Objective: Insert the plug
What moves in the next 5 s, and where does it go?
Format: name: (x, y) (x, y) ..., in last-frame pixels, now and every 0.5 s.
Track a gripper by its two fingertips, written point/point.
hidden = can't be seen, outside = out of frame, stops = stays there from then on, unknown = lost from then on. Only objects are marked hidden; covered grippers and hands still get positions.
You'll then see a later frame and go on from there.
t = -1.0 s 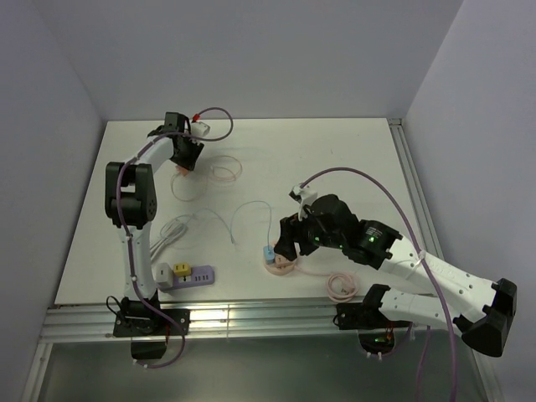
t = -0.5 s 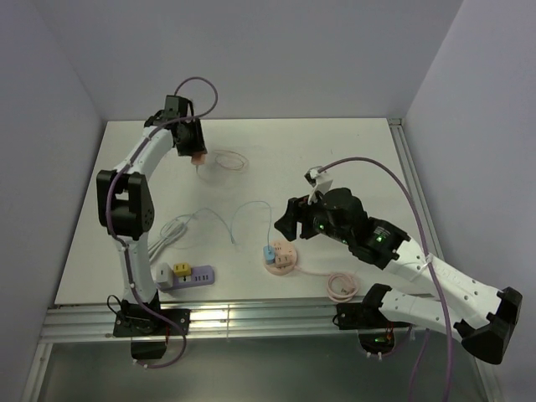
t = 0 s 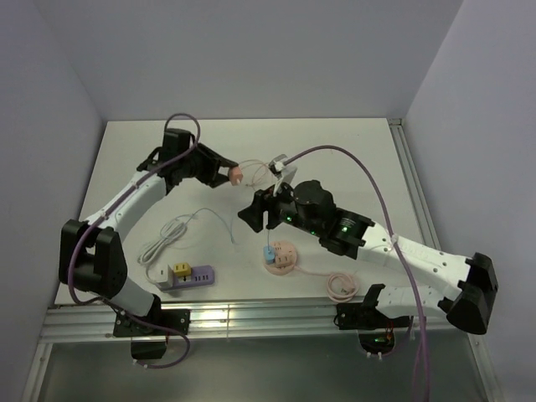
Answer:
pink charger plug: (235, 175) (240, 178) (242, 178) (243, 176) (291, 167) hidden (297, 241) (296, 245) (294, 250) (293, 250) (289, 250)
robot's left gripper: (231, 176)/(236, 164) (238, 183)/(238, 169) (242, 185)/(242, 171) (241, 184)/(241, 170) (230, 183)/(242, 156) (233, 208)/(249, 199) (255, 250)/(264, 247) (251, 253)/(256, 252) (248, 259)/(248, 259) stops
robot's right gripper: (239, 211)/(255, 201) (232, 197)/(252, 190) (236, 186)/(254, 182) (238, 180)/(245, 179) (291, 170)/(299, 171) (306, 202)/(315, 201) (295, 234)/(303, 233) (293, 248)/(300, 246) (290, 252)/(298, 251) (289, 252)/(297, 251) (284, 254)/(292, 253)

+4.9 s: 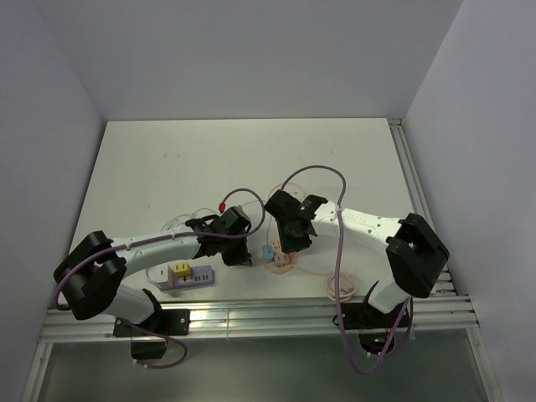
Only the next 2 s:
pink charger plug: (291, 250) (272, 249) (281, 245) (279, 240) (281, 237)
round pink power socket: (280, 257) (260, 252) (270, 250) stops
blue charger plug: (268, 253) (250, 248) (258, 245) stops
coiled pink power cord: (341, 286) (319, 282) (327, 284) stops
robot's left gripper: (251, 262)/(251, 262) (245, 263)/(245, 263) (237, 265)/(238, 264) (229, 257)/(237, 254) (227, 252)/(246, 245)
robot's right gripper: (287, 254)/(296, 252) (269, 249)/(277, 249) (278, 242)/(286, 241) (268, 238)/(295, 232) (277, 232)/(304, 227)

